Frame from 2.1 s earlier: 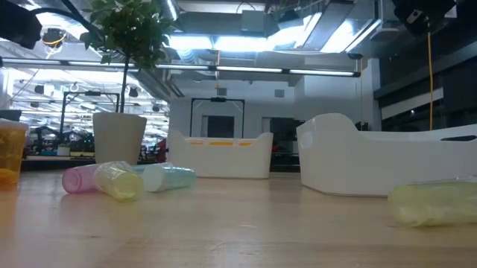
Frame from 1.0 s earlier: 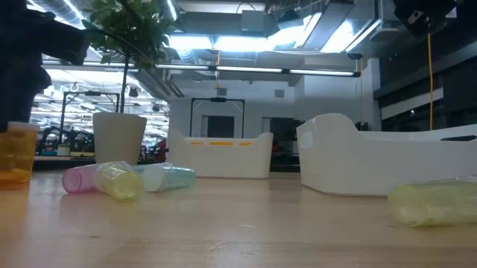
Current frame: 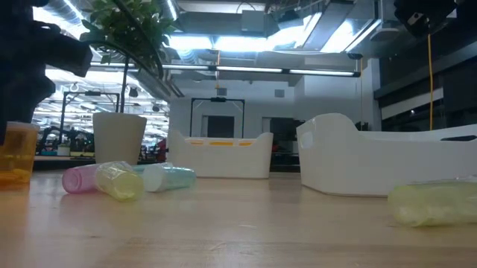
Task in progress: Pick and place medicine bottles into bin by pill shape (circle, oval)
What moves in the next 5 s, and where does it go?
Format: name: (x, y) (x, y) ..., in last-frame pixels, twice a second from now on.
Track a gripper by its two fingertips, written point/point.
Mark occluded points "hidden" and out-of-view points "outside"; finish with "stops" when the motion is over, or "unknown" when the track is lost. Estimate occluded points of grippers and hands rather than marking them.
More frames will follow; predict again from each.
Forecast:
orange pill bottle: (14, 155) (14, 155) (14, 155) (14, 155) (14, 155) (14, 155) (17, 153) (42, 134) (136, 95) (181, 111) (226, 128)
robot's left gripper: (18, 144)/outside (26, 144)/(7, 142) (25, 144)/(8, 142) (31, 144)/(17, 143) (20, 145)/(4, 144) (19, 145)/(4, 144) (20, 145)/(7, 143) (40, 126)/(32, 120) (149, 87)/(156, 78) (221, 95)/(230, 90) (220, 126)/(230, 124)
robot's right gripper: outside/(395, 6) outside/(395, 6) outside/(395, 6) outside/(395, 7) outside/(395, 7) outside/(396, 9) outside/(396, 9) outside/(397, 11) outside/(402, 8) outside/(407, 23) outside/(407, 23)

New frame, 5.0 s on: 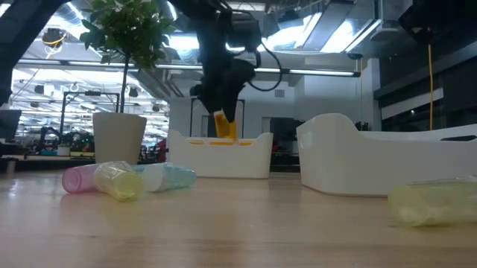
orange pill bottle: (226, 128) (223, 140) (221, 148) (222, 150) hidden hidden hidden hidden hidden hidden hidden
robot's left gripper: (220, 126)/(230, 124) (218, 137)/(228, 137) (217, 143)/(227, 143) (217, 147)/(228, 147) (216, 147)/(230, 147) (219, 117)/(234, 114) (200, 88)/(206, 79) (185, 24)/outside (121, 8)/outside (133, 37)/(123, 16) (131, 68)/(125, 54)
robot's right gripper: outside/(407, 23) outside/(407, 25) outside/(407, 27) outside/(407, 27) outside/(407, 27) (436, 0)/(408, 28) outside/(408, 27) (427, 13)/(404, 40) (426, 14)/(402, 40) outside/(379, 22) outside

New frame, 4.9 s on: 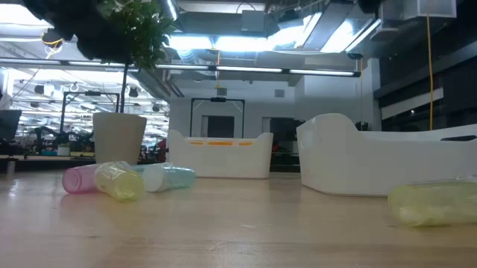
robot's right gripper: outside outside outside outside/(464, 7) outside/(457, 139) outside outside/(436, 179) (368, 138)/(357, 141) (334, 144)/(331, 143) (395, 125)/(382, 127) (451, 170)/(429, 166)

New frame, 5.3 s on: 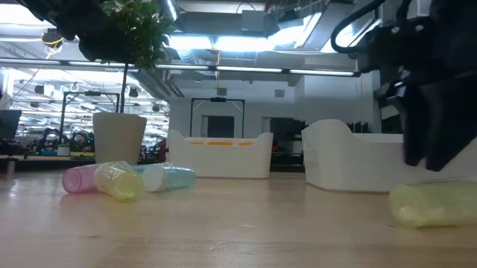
yellow pill bottle: (443, 204) (441, 204) (440, 203) (438, 203) (437, 203) (436, 203) (438, 204) (437, 203) (436, 199) (419, 129) (391, 93)
white plastic bin: (394, 158) (390, 158) (386, 158) stops
robot's right gripper: (422, 171)/(404, 166) (412, 173)/(398, 166) (400, 171)/(388, 165) (416, 134)/(395, 136) outside/(442, 154) outside/(442, 177) outside/(430, 192) outside/(428, 213) outside/(426, 211) (462, 152)/(429, 147) (393, 86)/(379, 84)

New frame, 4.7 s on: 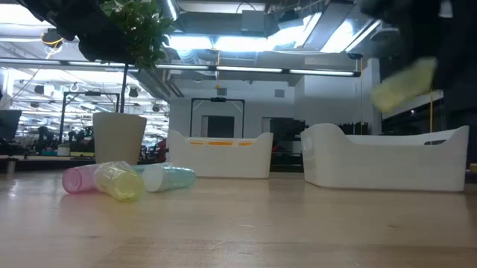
yellow pill bottle: (407, 84) (381, 100) (402, 128) (415, 145) (416, 148) (416, 152) hidden hidden hidden hidden hidden
white plastic bin: (385, 159) (385, 159) (385, 159) (385, 159) (385, 159) (385, 159) (385, 159) (385, 159) (385, 159) (391, 159) (400, 159)
robot's right gripper: (424, 91)/(401, 89) (398, 100)/(387, 99) (430, 129)/(419, 128) (435, 144)/(426, 144) (433, 146)/(425, 144) (433, 146)/(425, 144) (433, 146)/(425, 144) (436, 145)/(426, 144) (439, 146)/(427, 145) (444, 152)/(431, 150) (448, 159)/(435, 157)

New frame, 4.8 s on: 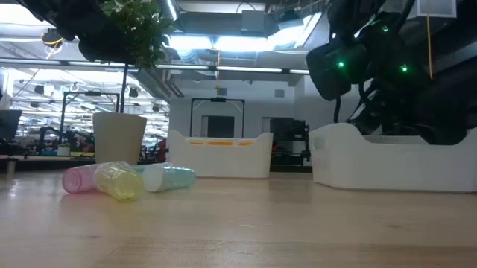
yellow pill bottle: hidden hidden hidden hidden hidden (403, 125) (427, 122) (453, 144) (453, 171) (444, 191) (442, 190)
robot's right gripper: (463, 160)/(448, 157) (445, 160)/(431, 158) (438, 161)/(425, 160) (463, 193)/(444, 190) (428, 179)/(422, 178) (402, 129)/(398, 130) (433, 119)/(427, 122) outside/(468, 167) (475, 178)/(450, 184) (453, 182)/(431, 184) outside

